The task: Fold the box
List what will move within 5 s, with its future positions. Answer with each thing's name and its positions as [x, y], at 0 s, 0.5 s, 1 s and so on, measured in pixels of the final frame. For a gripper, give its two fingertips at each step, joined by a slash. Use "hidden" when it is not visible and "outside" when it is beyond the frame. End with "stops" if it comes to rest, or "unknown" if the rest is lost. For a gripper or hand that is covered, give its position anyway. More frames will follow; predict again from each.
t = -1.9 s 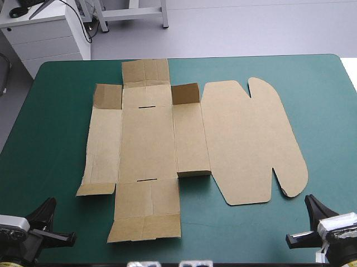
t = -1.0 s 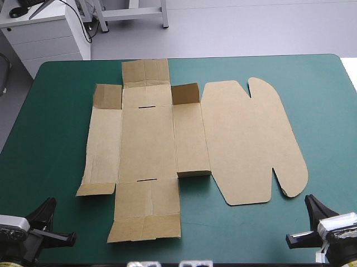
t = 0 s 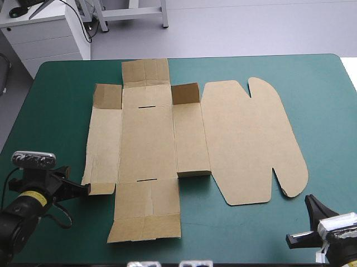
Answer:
brown cardboard box: [192, 146] [192, 146] [192, 146] [192, 146] [192, 146] [193, 146] [193, 146] [194, 146] [194, 146] [195, 146] [189, 154]
left gripper: [68, 167]/[90, 189] [78, 164]/[94, 171] [81, 164]/[88, 156] [85, 165]/[90, 160] [90, 166]/[96, 160] [94, 165]/[101, 158] [96, 165]/[99, 160] [99, 164]/[105, 155] [107, 160]/[112, 153] [112, 157]/[115, 154] [103, 154]/[106, 152]

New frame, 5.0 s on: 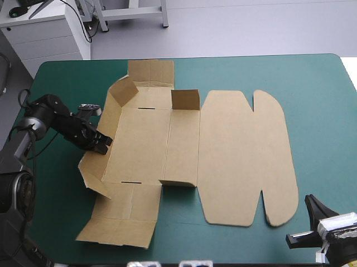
brown cardboard box: [189, 154] [180, 170] [169, 167] [177, 170] [183, 173] [183, 177] [182, 179] [182, 179] [182, 179] [181, 180] [179, 181]
left gripper: [103, 154]/[106, 152] [121, 142]/[124, 143] [132, 116]/[134, 119] [150, 108]/[150, 111] [159, 104]/[159, 108] [157, 111]/[157, 115] [156, 114]/[156, 118] stops
right gripper: [308, 196]/[287, 241] [308, 196]/[287, 241] [308, 196]/[287, 241] [308, 196]/[287, 241] [308, 196]/[287, 241] [308, 196]/[287, 241] [307, 169]/[286, 206] [282, 104]/[266, 114] [260, 89]/[249, 85] [253, 99]/[247, 95] [251, 113]/[248, 111]

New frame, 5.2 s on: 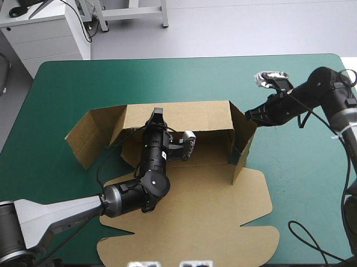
brown cardboard box: [177, 181] [176, 181] [176, 181] [176, 181] [176, 181] [176, 181] [178, 181] [176, 182] [174, 182] [175, 179] [187, 177]
left gripper: [158, 114]/[158, 118] [158, 114]/[158, 118] [158, 114]/[158, 118] [158, 114]/[158, 118] [158, 114]/[158, 118] [159, 114]/[159, 118] [161, 110]/[161, 114] [159, 110]/[159, 113] [160, 108]/[160, 114] [164, 100]/[162, 117] [173, 102]/[171, 129]
right gripper: [250, 122]/[247, 119] [246, 140]/[244, 137] [245, 154]/[241, 150] [244, 159]/[234, 151] [243, 156]/[230, 148] [230, 155]/[219, 148] [229, 148]/[217, 143] [231, 138]/[223, 135] [229, 133]/[225, 131] [228, 125]/[224, 123] [233, 121]/[228, 119]

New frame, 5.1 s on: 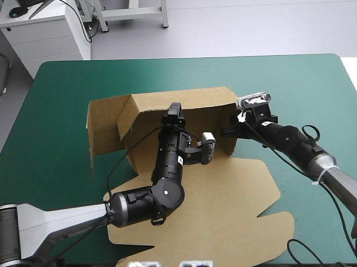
brown cardboard box: [191, 177] [196, 176] [203, 176] [203, 176] [203, 178] [203, 180] [204, 184] [199, 187] [202, 184] stops
left gripper: [176, 103]/[173, 132] [179, 107]/[176, 136] [178, 109]/[175, 138] [90, 106]/[135, 149] [50, 112]/[95, 149] [56, 117]/[82, 140] [59, 116]/[80, 129] stops
right gripper: [234, 121]/[230, 119] [241, 119]/[237, 117] [247, 121]/[243, 120] [247, 122]/[243, 121] [248, 124]/[244, 123] [252, 126]/[247, 125] [257, 127]/[252, 127] [255, 135]/[250, 135] [246, 123]/[241, 123] [253, 113]/[234, 114] [257, 120]/[234, 121]

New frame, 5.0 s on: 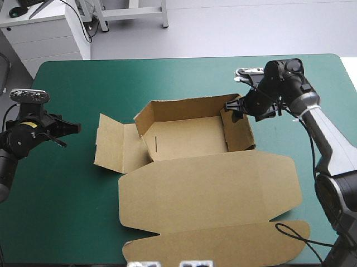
brown cardboard box: [202, 182] [202, 182] [202, 183] [204, 181] [214, 167] [211, 159] [208, 157] [216, 157] [219, 158] [222, 159] [222, 155]
left gripper: [61, 116]/[80, 128] [64, 118]/[82, 129] [66, 120]/[84, 130] [68, 122]/[86, 129] [75, 128]/[90, 127] [80, 135]/[90, 128] [104, 133]/[108, 123] [133, 118]/[133, 112] [145, 112]/[148, 107] [144, 112]/[150, 104] [147, 113]/[154, 105]
right gripper: [257, 120]/[234, 121] [257, 130]/[236, 133] [256, 139]/[240, 142] [252, 137]/[247, 138] [268, 122]/[263, 124] [274, 116]/[269, 117] [266, 113]/[260, 114] [260, 111]/[255, 112] [262, 112]/[257, 113] [264, 112]/[259, 113] [262, 108]/[257, 109]

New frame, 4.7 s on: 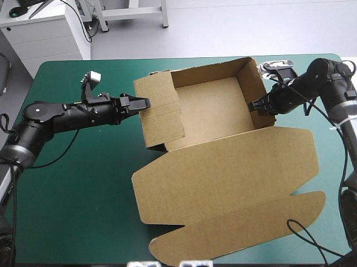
brown cardboard box: [222, 159] [223, 151] [224, 144] [221, 142] [217, 142] [214, 141] [214, 145] [214, 149] [210, 147] [204, 159] [205, 166]
left gripper: [143, 111]/[150, 103] [149, 115]/[157, 107] [156, 119]/[163, 112] [154, 119]/[163, 112] [151, 119]/[161, 112] [148, 118]/[159, 112] [147, 119]/[160, 114] [144, 120]/[158, 116] [138, 116]/[144, 115] [146, 120]/[151, 120] [150, 126]/[155, 126]
right gripper: [264, 112]/[259, 113] [261, 104]/[256, 106] [258, 97]/[253, 98] [255, 95]/[250, 96] [253, 95]/[248, 96] [251, 95]/[246, 96] [248, 96]/[243, 98] [245, 97]/[240, 99] [245, 98]/[240, 100] [244, 116]/[239, 117] [245, 124]/[240, 125]

